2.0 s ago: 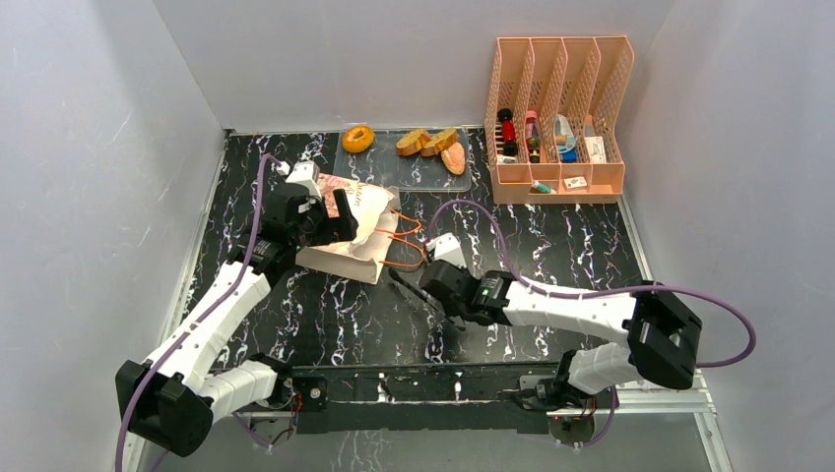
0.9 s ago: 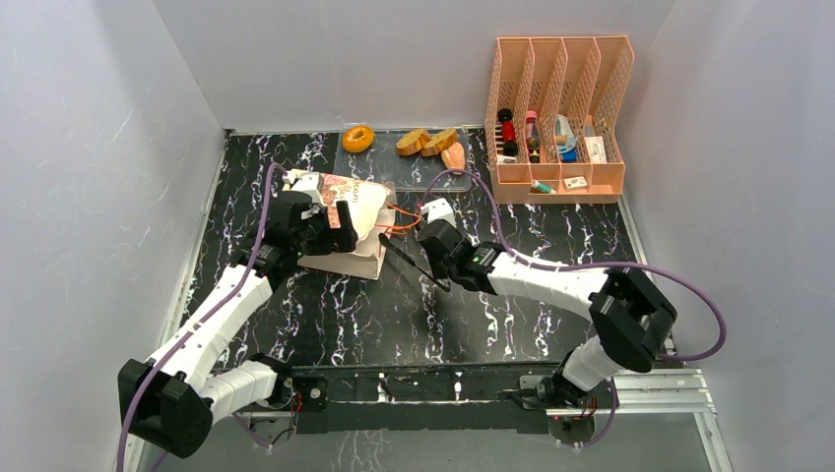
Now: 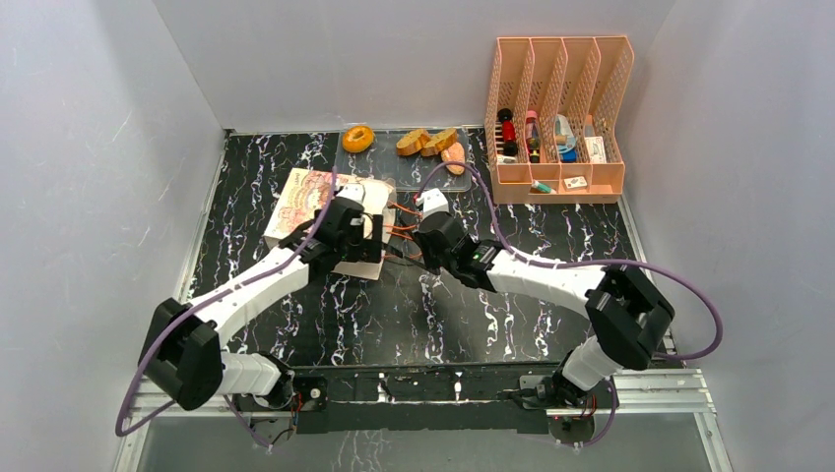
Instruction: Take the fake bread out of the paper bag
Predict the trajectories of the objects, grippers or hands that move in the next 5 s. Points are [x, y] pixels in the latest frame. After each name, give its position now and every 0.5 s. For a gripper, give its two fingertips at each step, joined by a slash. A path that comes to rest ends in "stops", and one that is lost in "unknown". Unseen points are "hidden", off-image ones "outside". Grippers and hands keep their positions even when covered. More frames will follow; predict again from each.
printed paper bag: [330, 223] [329, 223] [328, 224] [326, 224] [326, 224] [327, 224] [324, 225] [320, 225] [324, 226] [334, 233] [343, 240]
black tongs: [399, 253] [397, 249] [393, 253] [390, 257] [386, 258] [384, 258] [385, 255] [388, 249] [390, 242] [383, 255] [377, 268]
robot's left gripper: [339, 245]/[375, 249] [331, 230]/[368, 238] [335, 227]/[365, 239] [341, 225]/[360, 233] [341, 223]/[357, 229] [340, 227]/[360, 235] [342, 219]/[368, 231] [345, 216]/[371, 228] [345, 214]/[345, 214] [357, 219]/[357, 219] [354, 227]/[354, 227]
robot's right gripper: [424, 249]/[424, 249] [419, 244]/[419, 244] [419, 251]/[419, 251] [417, 256]/[427, 251] [407, 261]/[423, 250] [400, 266]/[425, 249] [401, 260]/[419, 248] [411, 256]/[414, 254] [409, 253]/[412, 251] [391, 263]/[394, 261] [384, 275]/[389, 273]

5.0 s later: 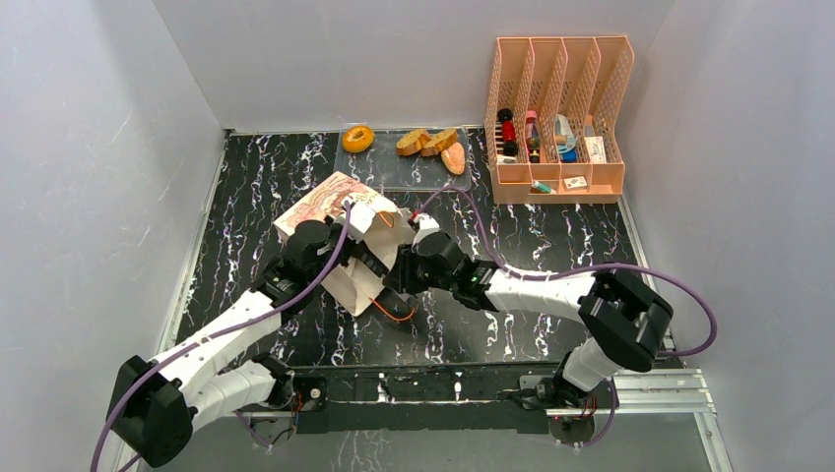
printed paper bag: [343, 240] [344, 241] [344, 241] [345, 241] [346, 240] [344, 238] [338, 232] [320, 228] [295, 236] [292, 243] [295, 246]
black tongs: [377, 267] [380, 278] [374, 275] [374, 280] [368, 272] [368, 270] [379, 264] [401, 266] [421, 250] [407, 204] [390, 170]
long baguette bread: hidden hidden hidden hidden hidden hidden [358, 242] [380, 234] [403, 207] [396, 164] [384, 137]
robot's left gripper: [353, 228]/[353, 228] [351, 229]/[351, 229] [353, 229]/[353, 229] [354, 230]/[354, 230] [355, 230]/[355, 230] [352, 227]/[352, 227] [341, 222]/[341, 222] [323, 221]/[323, 221] [306, 222]/[306, 222] [298, 229]/[298, 229] [297, 229]/[297, 229]
robot's right gripper: [385, 283]/[390, 281] [387, 292]/[394, 292] [384, 290]/[391, 292] [383, 298]/[389, 302] [372, 285]/[377, 289] [372, 285]/[372, 286] [388, 283]/[389, 283] [417, 290]/[417, 290] [423, 265]/[424, 265] [400, 186]/[400, 187] [390, 185]/[391, 185]

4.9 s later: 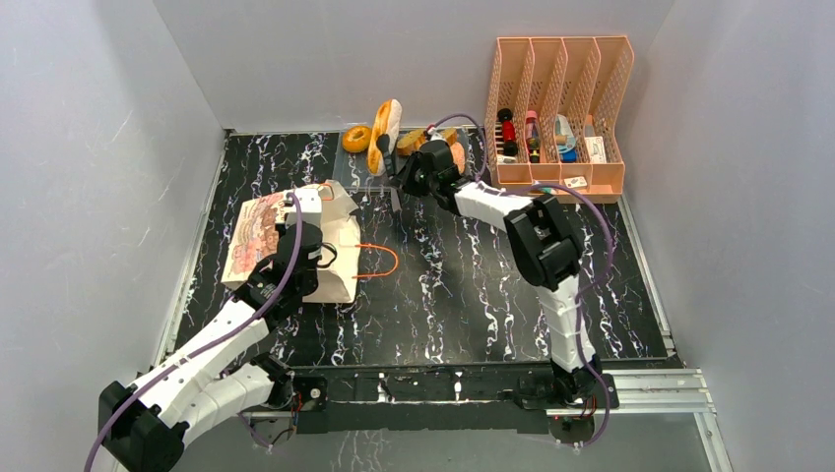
printed paper bag: [295, 246] [295, 246] [296, 247] [297, 248] [299, 247] [300, 246] [300, 246] [300, 246] [300, 246] [303, 246] [312, 248]
black tongs: [390, 169] [391, 171] [392, 175] [393, 177] [393, 178] [393, 179] [393, 180] [395, 181] [398, 178] [409, 189] [426, 196]
long baguette bread: [384, 137] [385, 139] [386, 145] [386, 149] stops
robot's left gripper: [297, 229]/[297, 229] [298, 229]/[298, 229] [299, 230]/[299, 230] [301, 229]/[301, 229] [304, 229]/[304, 229] [308, 229]/[308, 229] [307, 229]/[307, 229] [306, 229]/[306, 229] [306, 229]/[306, 229] [308, 230]/[308, 230] [314, 229]/[314, 229]
robot's right gripper: [390, 183]/[390, 183] [391, 182]/[393, 183] [393, 186]/[400, 189] [393, 179]/[403, 184] [393, 185]/[405, 190] [391, 190]/[401, 195] [393, 196]/[396, 197] [394, 195]/[398, 197] [395, 191]/[400, 194] [402, 197]/[407, 200] [414, 200]/[418, 202]

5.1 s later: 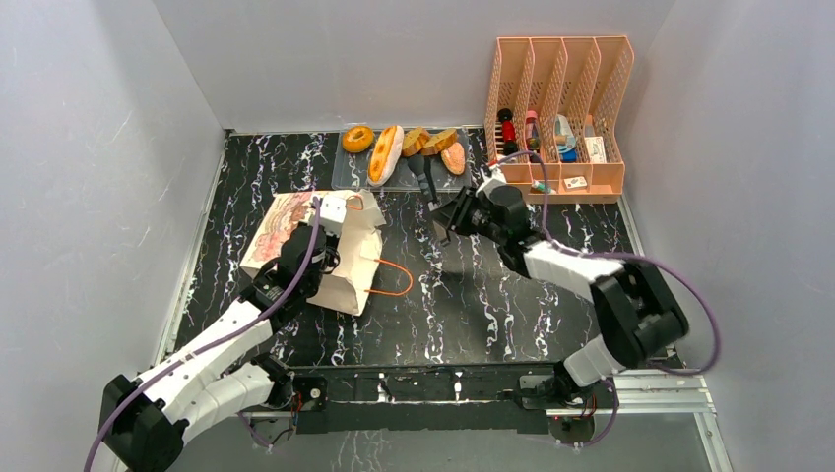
printed paper bag: [314, 249] [326, 249] [337, 251] [344, 255] [340, 257] [330, 255] [325, 256] [321, 256] [315, 260] [305, 256] [298, 257]
black tongs: [431, 198] [427, 253] [407, 288] [377, 282] [359, 287] [344, 284] [336, 274] [328, 268] [332, 274] [357, 282] [385, 273]
robot's left gripper: [325, 231]/[325, 231] [340, 233]/[340, 233] [351, 237]/[351, 237] [354, 250]/[354, 250] [351, 256]/[351, 256] [350, 258]/[350, 258] [351, 259]/[351, 259] [349, 256]/[349, 256] [327, 244]/[327, 244] [316, 243]/[316, 243] [306, 242]/[306, 242]
robot's right gripper: [430, 215]/[434, 216] [436, 283]/[440, 282] [419, 318]/[424, 317] [379, 294]/[383, 294] [363, 306]/[368, 307] [353, 305]/[358, 306] [335, 299]/[342, 300] [325, 298]/[326, 298] [342, 301]/[343, 301] [365, 290]/[365, 290] [395, 282]/[396, 282]

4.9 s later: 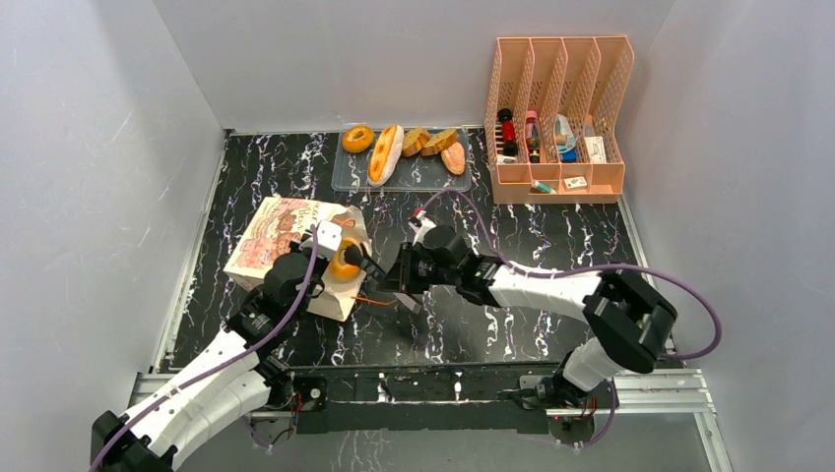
black tongs: [381, 276] [411, 252] [422, 175] [424, 159] [423, 170] [423, 179] [425, 188] [424, 191] [427, 200] [419, 216] [401, 234]
golden bagel: [344, 259] [378, 222] [407, 149] [416, 135] [416, 148] [415, 155] [416, 161] [416, 162] [423, 162] stops
robot's left gripper: [311, 243]/[311, 243] [302, 240]/[302, 240] [305, 241]/[305, 241] [297, 237]/[304, 239] [293, 235]/[308, 237] [292, 231]/[308, 234] [292, 232]/[308, 234] [277, 222]/[319, 228] [268, 204]/[314, 208] [283, 186]/[330, 194] [325, 185]/[367, 193]
robot's right gripper: [379, 289]/[380, 289] [409, 261]/[410, 261] [422, 166]/[423, 166] [424, 169]/[425, 170] [422, 182]/[431, 184] [425, 188]/[435, 191] [429, 196]/[437, 198] [429, 203]/[429, 203] [434, 218]/[434, 218] [413, 223]/[413, 223] [392, 238]/[393, 238]

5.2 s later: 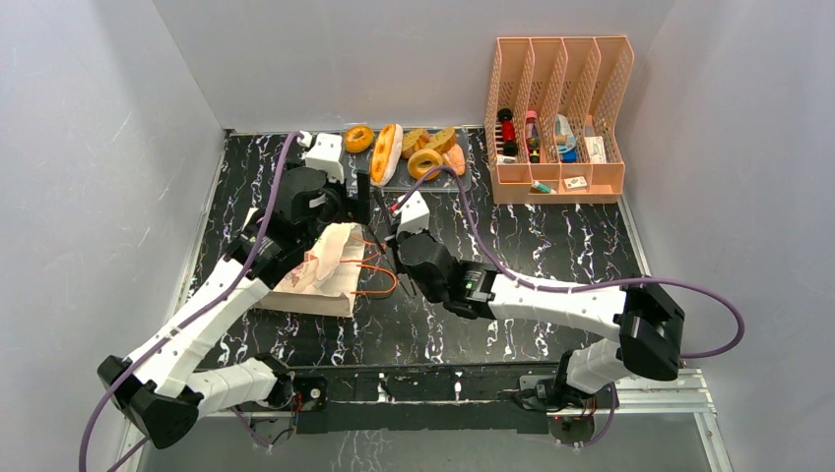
black tongs: [393, 243] [389, 225] [402, 208] [416, 191] [409, 207] [409, 245] [414, 255] stops
robot's left gripper: [326, 185]/[367, 193] [329, 199]/[370, 199] [356, 199]/[356, 199] [330, 193]/[331, 193] [324, 196]/[325, 195] [324, 173]/[365, 171] [305, 182]/[347, 179] [306, 196]/[347, 194] [309, 223]/[349, 223] [307, 231]/[347, 233] [314, 241]/[353, 248]
robot's right gripper: [392, 238]/[392, 238] [390, 228]/[390, 228] [379, 221]/[380, 221] [409, 192]/[410, 192] [414, 191]/[414, 191] [438, 197]/[438, 197] [427, 232]/[435, 230] [430, 235]/[455, 228] [430, 257]/[459, 247] [423, 261]/[451, 249] [418, 255]/[445, 244]

